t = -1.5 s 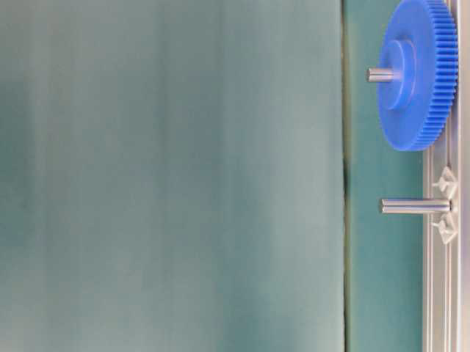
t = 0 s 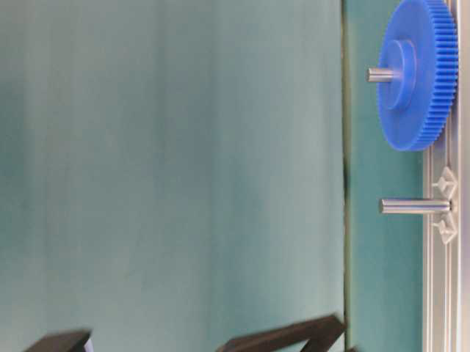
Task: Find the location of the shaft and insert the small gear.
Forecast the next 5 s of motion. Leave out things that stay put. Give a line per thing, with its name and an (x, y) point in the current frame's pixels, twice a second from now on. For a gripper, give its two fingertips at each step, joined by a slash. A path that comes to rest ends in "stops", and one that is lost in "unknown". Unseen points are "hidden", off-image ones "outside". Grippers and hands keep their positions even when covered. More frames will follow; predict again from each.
small blue gear: hidden hidden hidden hidden hidden hidden hidden (369, 182) (373, 191) (376, 202) (378, 208)
black robot gripper: (360, 351)/(342, 323) outside outside outside outside outside outside (367, 186)/(355, 180) (371, 195)/(359, 189) (376, 207)/(363, 199) (379, 213)/(366, 205)

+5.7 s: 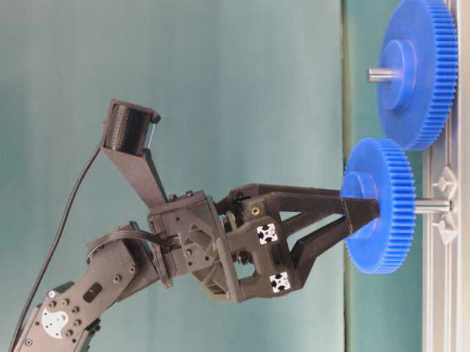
small blue gear: (379, 206) (378, 206) (378, 206) (378, 207) (381, 207) (397, 207) (413, 207) stops
black robot gripper: (378, 208)/(365, 201) (373, 206)/(361, 199) (365, 210)/(356, 205) (357, 215)/(351, 211) (350, 223)/(347, 221) (348, 246)/(345, 243) (345, 270)/(341, 265) (295, 291)/(288, 283) (272, 329)/(266, 315) (254, 345)/(250, 332) outside

